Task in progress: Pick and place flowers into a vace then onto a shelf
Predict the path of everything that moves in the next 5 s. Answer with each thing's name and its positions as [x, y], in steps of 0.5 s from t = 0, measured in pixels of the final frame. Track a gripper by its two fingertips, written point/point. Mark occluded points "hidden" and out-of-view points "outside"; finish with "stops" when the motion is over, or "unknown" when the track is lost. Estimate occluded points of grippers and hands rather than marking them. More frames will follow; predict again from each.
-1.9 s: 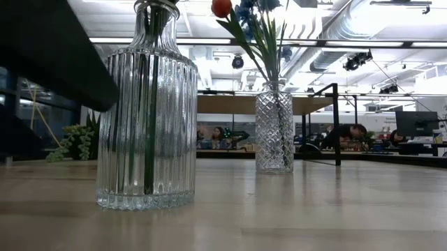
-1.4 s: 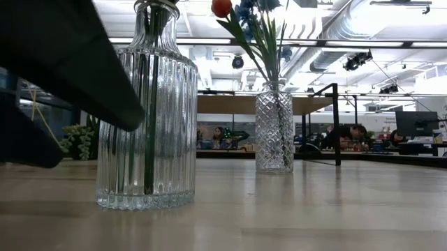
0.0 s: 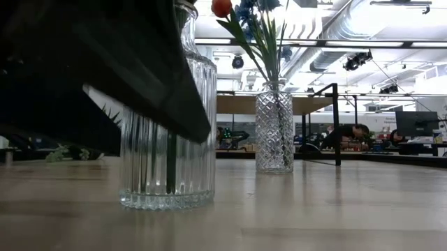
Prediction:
ribbed glass vase with red flowers: [170, 115] [174, 115] [178, 114] [178, 109] [161, 79] [147, 7] hidden hidden hidden hidden hidden
robot's left gripper: [125, 155]/[206, 136] [155, 148]/[232, 137] [165, 156]/[229, 151] [164, 157]/[230, 147] [145, 127]/[206, 113] [148, 3]/outside outside outside outside outside [198, 6]/outside

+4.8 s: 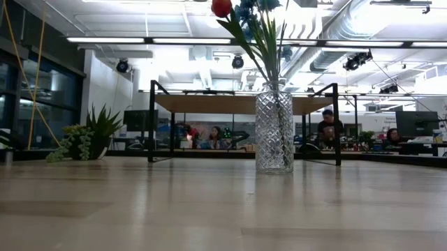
ribbed glass vase with red flowers: hidden [205, 31] [197, 39] [191, 60] [188, 73] stops
robot's left gripper: outside [207, 29]/[222, 20] [195, 51]/[209, 42] [191, 70]/[205, 62] [186, 86]/[200, 79] [187, 91]/[202, 83] [186, 92]/[203, 83] [186, 92]/[202, 84] [185, 91]/[201, 82] [183, 78]/[198, 69] [156, 61]/[168, 48]

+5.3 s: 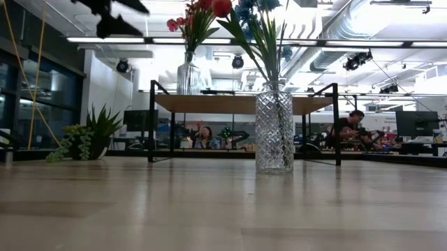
robot's left gripper: [143, 36]/[150, 13] [131, 4]/outside [129, 0]/outside [124, 4]/outside [120, 8]/outside [119, 7]/outside [119, 6]/outside [119, 7]/outside [118, 7]/outside [114, 13]/outside [113, 11]/outside
robot's right gripper: outside outside outside outside outside [383, 49]/[374, 64] [345, 54]/[346, 66] [345, 42]/[345, 70] [308, 96]/[320, 96] [285, 120]/[302, 117] [273, 142]/[293, 136]

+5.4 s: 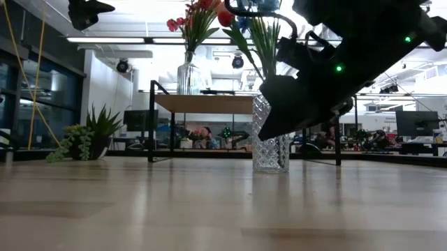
diamond-cut glass vase with blue flowers: [271, 128] [272, 128] [271, 126] [270, 125] [268, 110] [271, 44] hidden hidden hidden hidden [272, 25]
robot's right gripper: [258, 148]/[279, 141] [253, 146]/[274, 139] [253, 145]/[272, 139] [252, 145]/[270, 139] [248, 136]/[265, 133] [253, 61]/[268, 65] outside outside outside outside [262, 28]/[271, 32]

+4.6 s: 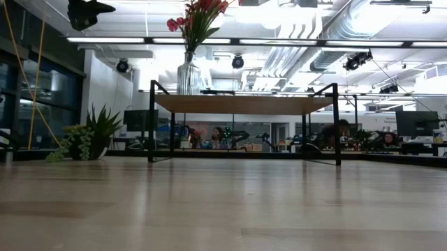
diamond-cut glass vase with blue flowers: hidden [272, 25] [290, 38] [292, 55] [288, 69] [284, 74] [284, 75] [285, 75] [286, 75] stops
robot's right gripper: outside [262, 33]/[271, 37] [286, 42]/[296, 47] [275, 59]/[285, 62] [278, 75]/[288, 77] [271, 85]/[281, 87] [273, 88]/[283, 90] [272, 89]/[283, 91] [275, 92]/[285, 94] [278, 83]/[288, 86] [287, 76]/[297, 80]

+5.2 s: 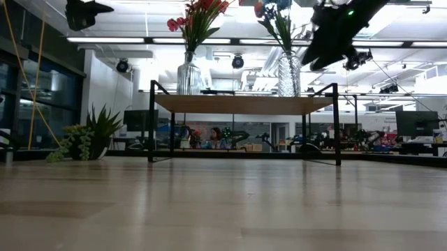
robot's left gripper: [112, 11]/outside outside outside outside outside outside outside [84, 10]/outside [105, 31]/outside [115, 44]/[107, 7] [112, 56]/[107, 22]
robot's right gripper: [299, 74]/[308, 78] [329, 25]/[333, 39] outside/[354, 0] outside outside outside stops

